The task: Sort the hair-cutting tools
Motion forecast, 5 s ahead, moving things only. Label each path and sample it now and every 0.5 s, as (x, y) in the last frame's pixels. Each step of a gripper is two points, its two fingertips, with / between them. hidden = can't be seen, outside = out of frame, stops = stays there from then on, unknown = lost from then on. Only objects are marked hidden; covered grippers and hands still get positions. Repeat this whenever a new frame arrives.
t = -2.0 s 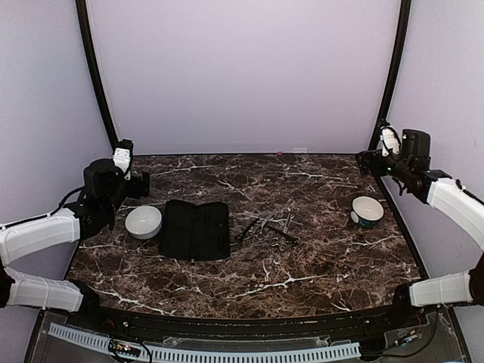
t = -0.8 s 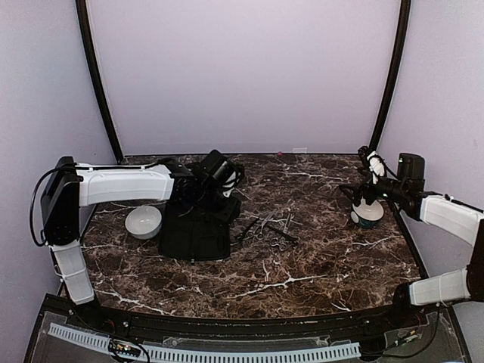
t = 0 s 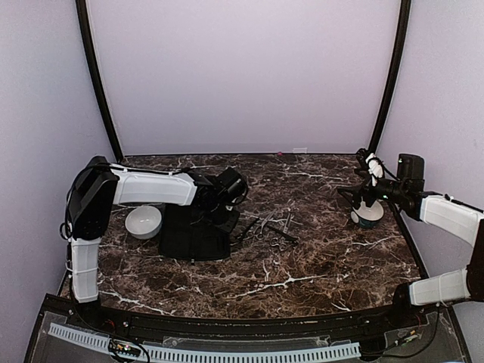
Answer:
black zip tool case: (194, 231) (194, 231) (194, 231) (194, 238) (207, 258) (213, 276) (214, 282) (213, 282) (213, 282) (218, 280) (219, 281)
black hair clip: (247, 229) (247, 229) (247, 229) (245, 230) (239, 232) stops
robot's left gripper: (222, 224)/(230, 227) (222, 225)/(228, 227) (226, 228)/(226, 228) (219, 230)/(219, 231) (208, 282)/(208, 282) (216, 313)/(216, 314) (229, 296)/(228, 308) (166, 242)/(187, 254) (160, 275)/(179, 278) (179, 256)/(196, 262) (176, 209)/(208, 218)
robot's right gripper: (339, 190)/(355, 171) (338, 192)/(353, 173) (338, 193)/(353, 174) (338, 193)/(353, 174) (337, 194)/(352, 175) (337, 195)/(352, 176) (336, 197)/(351, 178) (336, 198)/(350, 180) (336, 197)/(350, 179) (335, 195)/(348, 179) (334, 201)/(346, 177)

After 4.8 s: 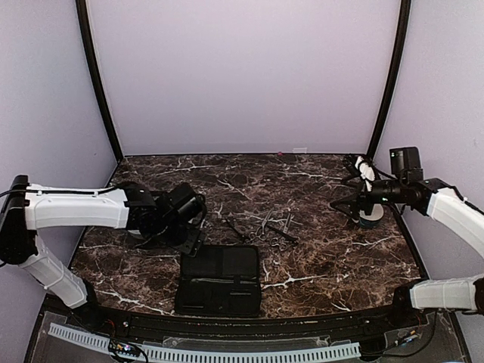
robot's left gripper: (179, 238)/(201, 247) (174, 131)/(209, 122) (175, 129)/(210, 123) (197, 182)/(211, 185) (189, 194)/(218, 203) (166, 183)/(199, 188) (191, 200)/(216, 208) (197, 205)/(220, 212) (205, 209)/(226, 219) (242, 218)/(246, 239) (274, 228)/(272, 244)
robot's right gripper: (331, 204)/(341, 183) (334, 212)/(346, 191) (336, 213)/(348, 195) (325, 223)/(336, 203) (303, 234)/(310, 211) (292, 235)/(297, 221) (290, 245)/(294, 236) (294, 244)/(296, 240) (302, 237)/(303, 235) (293, 245)/(293, 244) (285, 252)/(285, 250)

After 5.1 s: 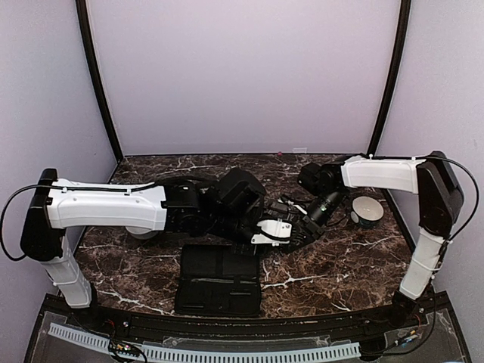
robot's left gripper: (275, 232)/(272, 248) (274, 240)/(271, 252) (275, 245)/(273, 251) (272, 249)/(272, 250) (247, 257)/(247, 258) (253, 256)/(253, 257) (257, 249)/(257, 250) (251, 254)/(251, 255) (242, 259)/(242, 259) (236, 256)/(236, 257) (230, 258)/(230, 258)
robot's right gripper: (285, 252)/(285, 251) (285, 253)/(284, 252) (285, 254)/(284, 253) (297, 250)/(296, 246) (300, 255)/(299, 249) (301, 255)/(301, 248) (303, 253)/(303, 246) (305, 250)/(306, 243) (306, 250)/(307, 243) (306, 252)/(307, 244) (306, 254)/(307, 247)

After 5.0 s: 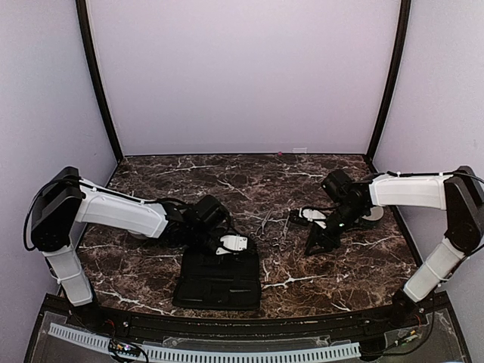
black hair clip: (237, 231) (237, 231) (237, 231) (237, 231) (236, 231) (231, 232) (222, 234) stops
silver scissors: (262, 228) (262, 228) (262, 228) (262, 228) (262, 228) hidden hidden hidden (272, 231) stops
robot's left gripper: (230, 258)/(230, 259) (226, 255)/(225, 261) (216, 177)/(229, 210) (151, 153)/(183, 161) (157, 144)/(189, 154) (156, 144)/(187, 156) (159, 146)/(189, 159) (186, 163)/(207, 174) (216, 200)/(230, 213) (216, 222)/(225, 231) (214, 230)/(220, 235)
robot's right gripper: (306, 254)/(307, 247) (306, 258)/(307, 251) (300, 236)/(301, 228) (258, 213)/(261, 206) (250, 228)/(252, 222) (231, 249)/(232, 243) (233, 246)/(234, 240) (263, 239)/(265, 232) (306, 215)/(309, 204) stops

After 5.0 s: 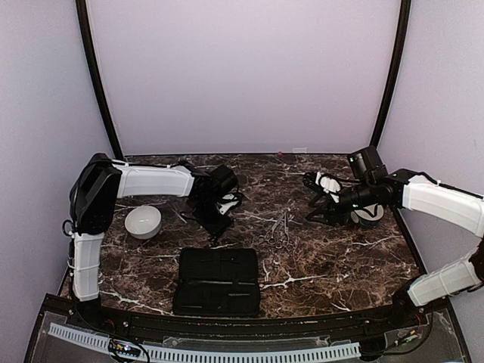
black zip tool case: (217, 282) (217, 282) (217, 282) (217, 282) (218, 281) (221, 278) (233, 267) stops
black hair clip: (219, 260) (219, 260) (219, 260) (219, 260) (220, 259) (223, 257) (233, 244) stops
black hair clip: (222, 232) (223, 230) (210, 201) (195, 183) (187, 176) (195, 184) (204, 235) (207, 251) (209, 254) (212, 254) (214, 254)
robot's left gripper: (214, 229)/(220, 235) (217, 235)/(218, 236) (209, 204)/(210, 205) (191, 190)/(192, 190) (178, 173)/(179, 173) (190, 189)/(191, 189) (202, 240)/(203, 241) (200, 251)/(201, 252) (195, 254)/(195, 256) (196, 254)/(196, 256) (200, 256)/(200, 257)
robot's right gripper: (307, 218)/(310, 206) (306, 221)/(308, 210) (277, 234)/(279, 223) (248, 248)/(249, 238) (247, 255)/(247, 251) (253, 247)/(253, 247) (256, 227)/(257, 224) (267, 226)/(269, 218) (269, 253)/(271, 245) (270, 258)/(271, 250) (270, 260)/(271, 253)

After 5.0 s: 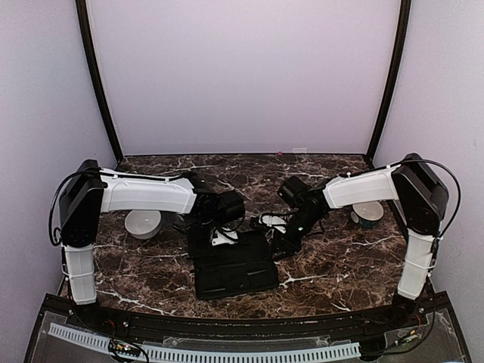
black hair clip: (214, 254) (218, 255) (222, 255) (225, 256) stops
silver thinning scissors: hidden hidden hidden hidden (285, 234) (285, 234) (285, 234) hidden hidden hidden (298, 238)
robot's left gripper: (200, 256)/(200, 257) (208, 257)/(208, 258) (224, 257)/(224, 258) (224, 255)/(225, 259) (223, 226)/(231, 244) (193, 147)/(222, 164) (188, 162)/(218, 172) (185, 153)/(215, 165) (189, 153)/(217, 167) (195, 155)/(223, 171) (197, 155)/(225, 173)
robot's right gripper: (270, 260)/(271, 252) (270, 260)/(271, 253) (269, 260)/(271, 253) (269, 260)/(270, 253) (274, 235)/(276, 227) (294, 227)/(298, 217) (290, 233)/(292, 224) (273, 240)/(275, 234) (278, 248)/(280, 242) (302, 250)/(304, 244) (302, 239)/(304, 230)

